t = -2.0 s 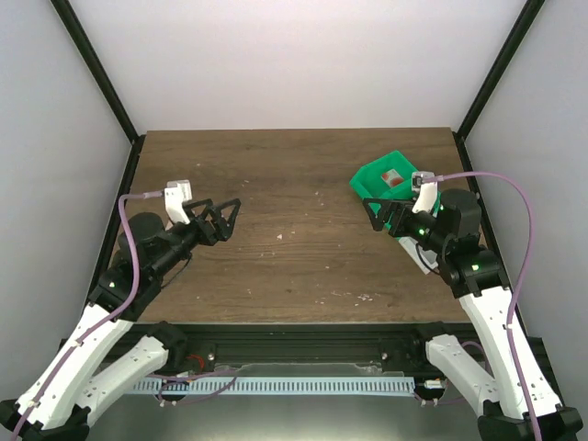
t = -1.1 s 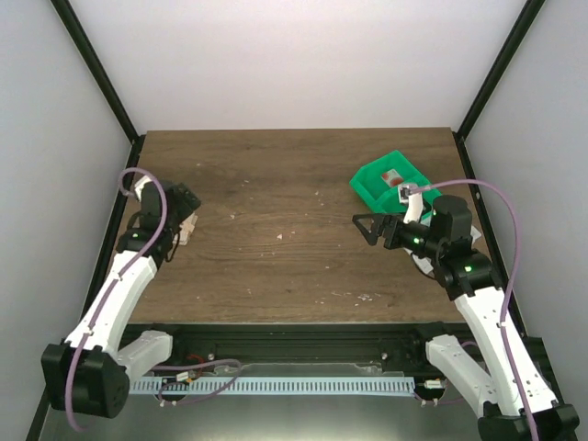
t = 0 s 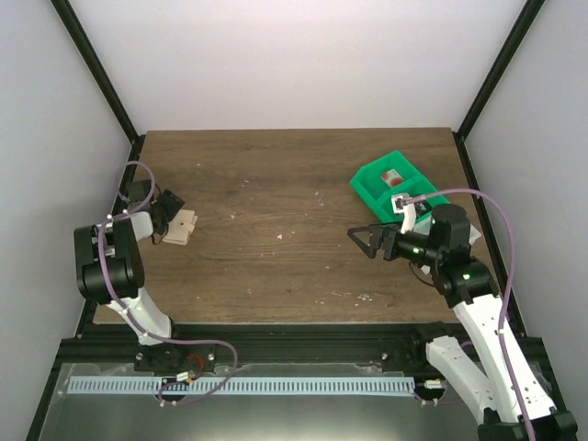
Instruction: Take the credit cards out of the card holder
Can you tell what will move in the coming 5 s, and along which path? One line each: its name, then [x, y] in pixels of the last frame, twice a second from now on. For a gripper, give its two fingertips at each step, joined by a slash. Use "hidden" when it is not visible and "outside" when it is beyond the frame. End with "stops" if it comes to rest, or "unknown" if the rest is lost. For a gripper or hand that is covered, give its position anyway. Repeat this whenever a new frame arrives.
beige card holder: [180, 227] [194, 229] [222, 250] [251, 275] [261, 285] [270, 286] [279, 285] stops
robot's left gripper: [163, 218]/[177, 198] [184, 213]/[196, 200] [211, 234]/[224, 223] [242, 257]/[254, 251] [247, 273]/[261, 267] [256, 290]/[263, 285] [264, 290]/[269, 285] [255, 280]/[259, 274] [263, 275]/[264, 273] [269, 279]/[269, 279] [271, 279]/[271, 279]
robot's right gripper: [348, 230]/[368, 226] [346, 234]/[366, 231] [346, 236]/[367, 234] [345, 240]/[365, 240] [339, 253]/[357, 255] [319, 269]/[331, 269] [296, 270]/[305, 268] [282, 279]/[291, 276] [279, 284]/[287, 281] stops

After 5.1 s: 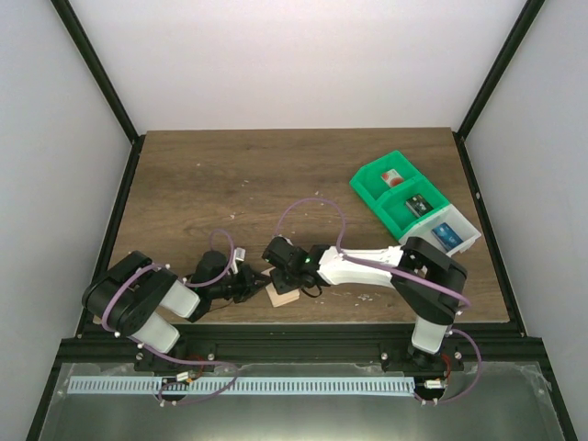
beige card holder: [280, 285] [282, 284] [284, 283] [284, 283] [284, 283] [284, 283] [284, 284] [284, 282] [280, 284] [290, 284] [298, 285]
robot's left gripper: [271, 279]/[271, 279] [270, 279]/[270, 279] [269, 279]/[269, 279] [269, 280]/[269, 280] [269, 279]/[269, 279] [271, 279]/[271, 279] [267, 275]/[274, 269] [259, 272]/[269, 266] [259, 282]/[269, 275] [259, 292]/[268, 285] [267, 289]/[275, 284]
robot's right gripper: [277, 280]/[286, 276] [284, 276]/[292, 272] [285, 273]/[293, 269] [281, 277]/[290, 271] [284, 276]/[291, 272] [295, 270]/[295, 270] [298, 269]/[298, 269] [293, 273]/[294, 273] [291, 271]/[292, 271] [308, 273]/[308, 273] [326, 279]/[326, 279]

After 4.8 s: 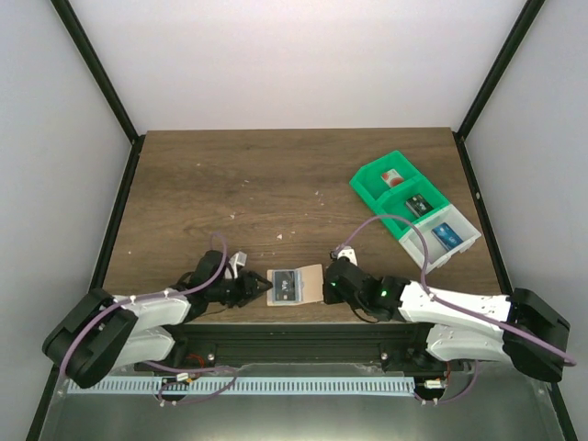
robot's left gripper: [263, 291]/[272, 285] [269, 288]/[273, 285] [269, 288]/[272, 286] [269, 287]/[272, 285] [267, 282]/[271, 279] [267, 278]/[273, 274] [268, 277]/[275, 273] [267, 278]/[273, 275] [266, 285]/[270, 282] [267, 291]/[269, 289] [268, 296]/[270, 295]
robot's right gripper: [325, 279]/[325, 279] [326, 282]/[332, 282] [307, 274]/[318, 273] [294, 285]/[302, 283] [307, 293]/[312, 292] [306, 292]/[310, 291] [299, 280]/[303, 279] [291, 285]/[295, 285] stops

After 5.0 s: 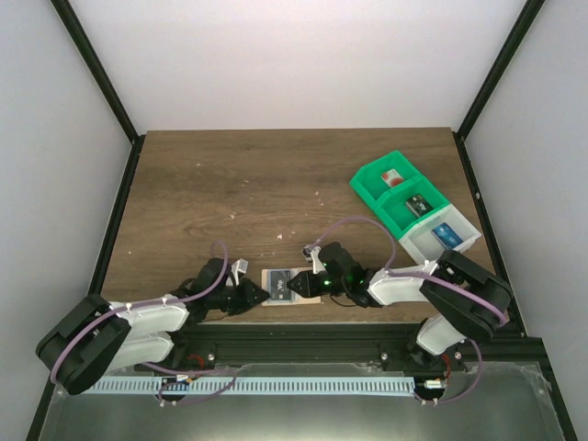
robot's left gripper: [268, 296]/[270, 295] [276, 283]/[276, 283] stops

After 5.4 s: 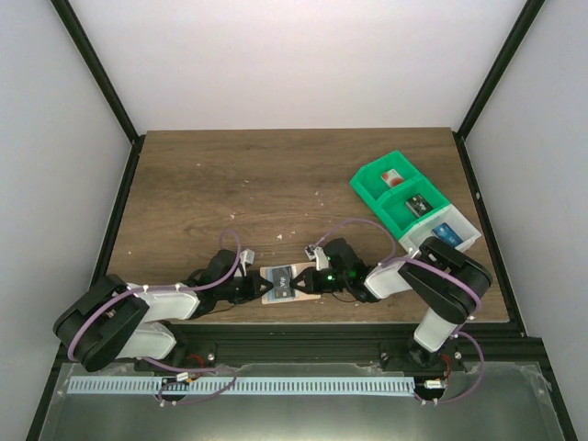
black VIP card: [284, 282] [284, 282] [285, 282] [290, 281] [297, 276] [306, 268] [298, 262] [291, 262] [290, 264] [290, 274] [290, 288]
robot's left gripper: [272, 285]/[272, 285] [272, 285]/[272, 285] [272, 285]/[272, 285] [271, 285]/[271, 285] [270, 284]/[270, 284] [264, 282]/[274, 278] [270, 270]/[279, 265] [278, 270]/[282, 266] [281, 268]/[282, 267] [281, 273]/[281, 273] [280, 292]/[280, 292]
robot's right gripper: [290, 283]/[291, 283] [291, 284]/[292, 284] [294, 284]/[294, 284] [297, 284]/[297, 284] [305, 279]/[305, 279] [313, 271]/[313, 271] [305, 265]/[305, 265] [299, 265]/[299, 265] [298, 267]/[298, 267] [302, 276]/[306, 274] [306, 274]/[311, 268]

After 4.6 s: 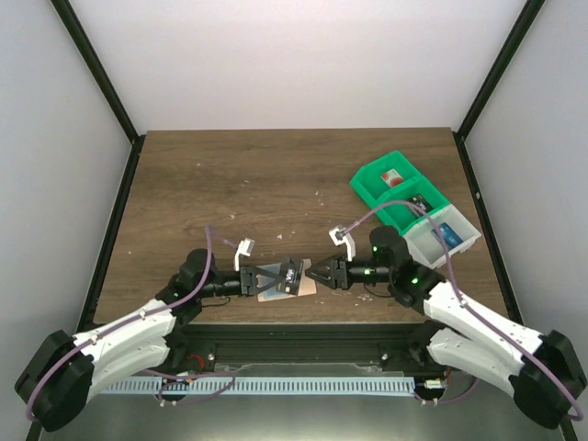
black VIP card: [290, 277] [290, 292] [289, 301] [289, 301] [289, 299] [293, 279] [334, 230] [390, 198] [409, 198] [421, 196] [425, 194]
robot's left gripper: [282, 277]/[282, 277] [280, 295]/[280, 295] [279, 301]/[279, 301] [280, 301]/[280, 301] [278, 296]/[283, 298] [257, 254]/[278, 256] [236, 231]/[264, 236] [230, 230]/[258, 240] stops
robot's right gripper: [305, 272]/[309, 268] [304, 279]/[309, 273] [296, 285]/[299, 282] [295, 289]/[296, 287] [294, 287]/[294, 287] [298, 275]/[298, 275] [332, 225]/[332, 225] [402, 196]/[402, 196] [421, 194]/[421, 194] [426, 193]/[426, 193] [432, 187]/[432, 187]

